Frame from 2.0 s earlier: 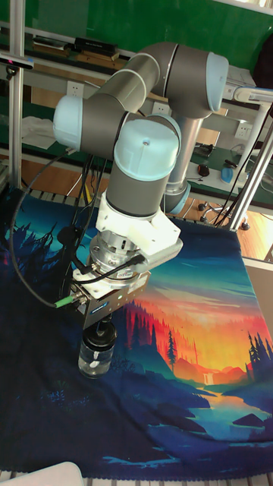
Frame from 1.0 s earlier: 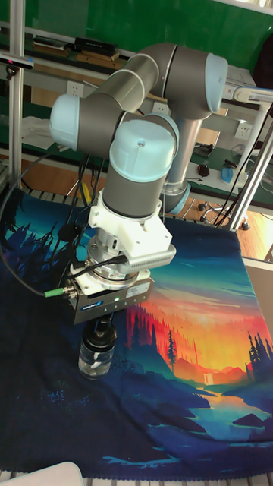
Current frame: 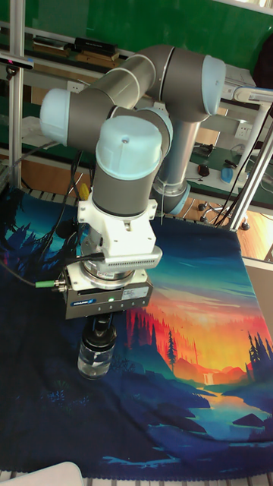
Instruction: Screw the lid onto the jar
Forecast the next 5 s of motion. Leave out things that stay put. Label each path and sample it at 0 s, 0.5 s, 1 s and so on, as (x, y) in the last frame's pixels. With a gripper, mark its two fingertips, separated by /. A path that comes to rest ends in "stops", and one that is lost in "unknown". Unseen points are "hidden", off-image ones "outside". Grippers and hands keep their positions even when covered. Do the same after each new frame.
clear glass jar: (96, 358) (97, 359) (98, 361) (98, 362) (98, 363) (99, 363) (100, 363) (102, 362) (105, 361) stops
black lid with knob: (99, 336) (101, 337) (102, 339) (102, 340) (103, 340) (103, 340) (104, 340) (106, 339) (108, 338) stops
robot gripper: (94, 331)/(109, 330) (94, 333)/(110, 332) (95, 334)/(111, 334) (95, 335)/(112, 335) (96, 335)/(112, 336) (96, 335)/(113, 336) (97, 334)/(114, 335) (95, 333)/(116, 333) (93, 333)/(119, 331) (96, 331)/(120, 329) (98, 330)/(123, 326)

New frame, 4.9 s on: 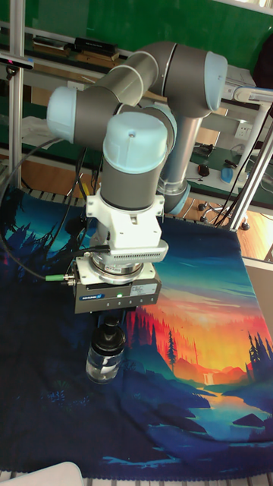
clear glass jar: (105, 361) (105, 362) (107, 363) (106, 364) (103, 365) (101, 367) (101, 367) (102, 367) (102, 368) (101, 370) (100, 370)
black lid with knob: (108, 338) (109, 339) (112, 340) (111, 341) (108, 343) (106, 344) (106, 345) (107, 345) (107, 346) (105, 348) (104, 348)
robot gripper: (97, 330)/(122, 326) (100, 329)/(125, 326) (104, 331)/(129, 326) (104, 332)/(126, 328) (103, 335)/(121, 330) (101, 337)/(116, 331) (103, 340)/(117, 332) (104, 342)/(119, 333) (105, 344)/(119, 335) (105, 346)/(118, 338) (102, 345)/(115, 338)

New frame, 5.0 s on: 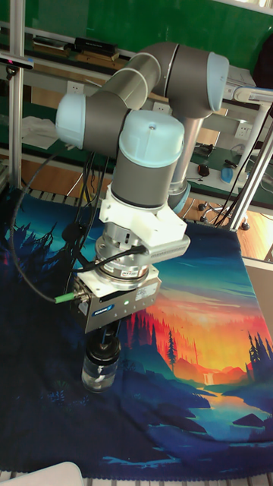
clear glass jar: (100, 370) (99, 371) (97, 371) (96, 372) (96, 373) (96, 374) (96, 374) (96, 374) stops
black lid with knob: (104, 348) (102, 349) (100, 349) (98, 349) (98, 351) (98, 352) (99, 352) (100, 352) (101, 352) stops
robot gripper: (102, 345)/(115, 338) (99, 344)/(113, 339) (96, 344)/(111, 340) (94, 344)/(110, 342) (92, 344)/(109, 344) (91, 344)/(110, 345) (91, 345)/(113, 343) (91, 346)/(117, 340) (91, 346)/(117, 339) (93, 347)/(116, 338) (94, 348)/(115, 337)

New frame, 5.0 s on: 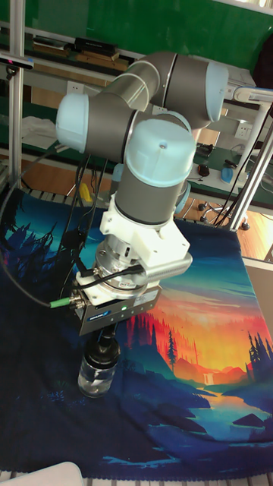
robot gripper: (94, 348)/(115, 337) (88, 351)/(115, 337) (87, 352)/(115, 338) (88, 353)/(115, 339) (91, 353)/(114, 340) (94, 352)/(114, 341) (95, 352)/(112, 341) (95, 351)/(110, 342) stops

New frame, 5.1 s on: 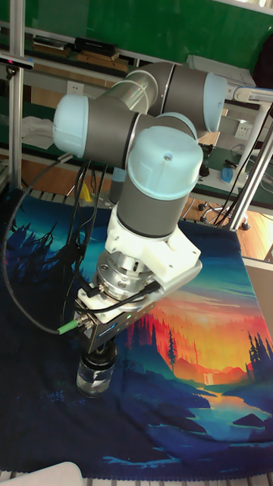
clear glass jar: (96, 375) (96, 375) (96, 375) (96, 375) (96, 375) (96, 375) (95, 375) (95, 376) (96, 377) (98, 378) (100, 380)
black lid with knob: (99, 353) (99, 353) (99, 353) (99, 353) (99, 353) (99, 353) (99, 354) (99, 354) (100, 355) (103, 356) (106, 357)
robot gripper: (96, 352)/(108, 341) (96, 352)/(108, 342) (96, 352)/(108, 341) (96, 352)/(108, 341) (96, 351)/(108, 341) (96, 351)/(108, 341) (95, 350)/(109, 342) (95, 350)/(109, 342) (95, 350)/(110, 344) (97, 350)/(113, 347) (99, 351)/(116, 350)

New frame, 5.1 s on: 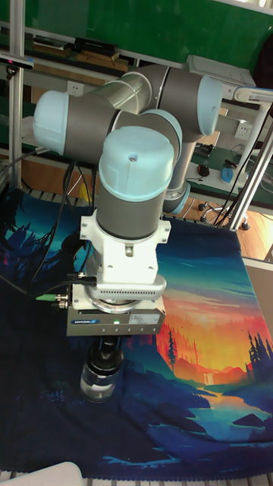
clear glass jar: (101, 380) (104, 381) (107, 382) (110, 382) (113, 383) (114, 384) stops
black lid with knob: (106, 357) (108, 359) (110, 360) (111, 361) (116, 361) (119, 361) (119, 361) (120, 362) stops
robot gripper: (100, 351)/(117, 350) (101, 352)/(118, 352) (102, 354)/(119, 354) (103, 355)/(120, 356) (103, 355)/(130, 356) (102, 356)/(136, 355) (98, 356)/(139, 353) (105, 360)/(137, 347) (112, 364)/(135, 342) (116, 365)/(133, 340) (119, 364)/(131, 340)

